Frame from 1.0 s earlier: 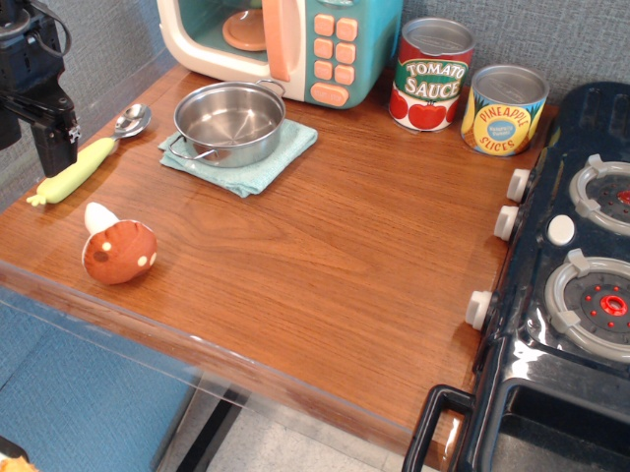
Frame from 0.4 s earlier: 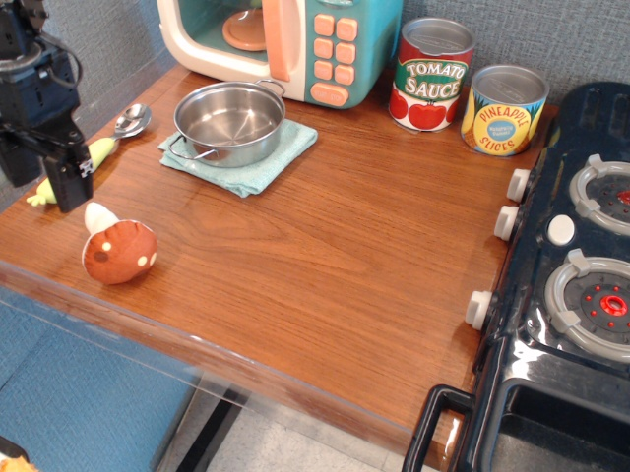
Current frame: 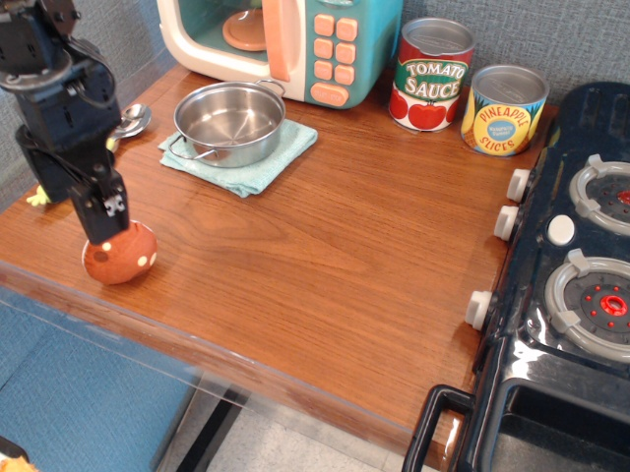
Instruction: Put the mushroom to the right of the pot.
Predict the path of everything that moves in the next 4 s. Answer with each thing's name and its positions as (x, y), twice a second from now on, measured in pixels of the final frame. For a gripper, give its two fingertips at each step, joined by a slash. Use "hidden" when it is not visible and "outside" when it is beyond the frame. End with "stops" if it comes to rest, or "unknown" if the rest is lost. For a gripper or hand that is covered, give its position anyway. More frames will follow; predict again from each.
red-capped toy mushroom: (117, 247) (117, 247) (115, 240) (121, 234) (186, 199) (298, 145) (351, 125) (344, 135) (336, 181)
black robot gripper: (61, 199)/(108, 239) (104, 231)/(147, 277) (110, 228)/(155, 277) (114, 221)/(145, 251) (174, 177)/(203, 205) (286, 124)/(316, 148) (339, 106)/(371, 128) (328, 103)/(370, 127) (321, 95)/(377, 125)

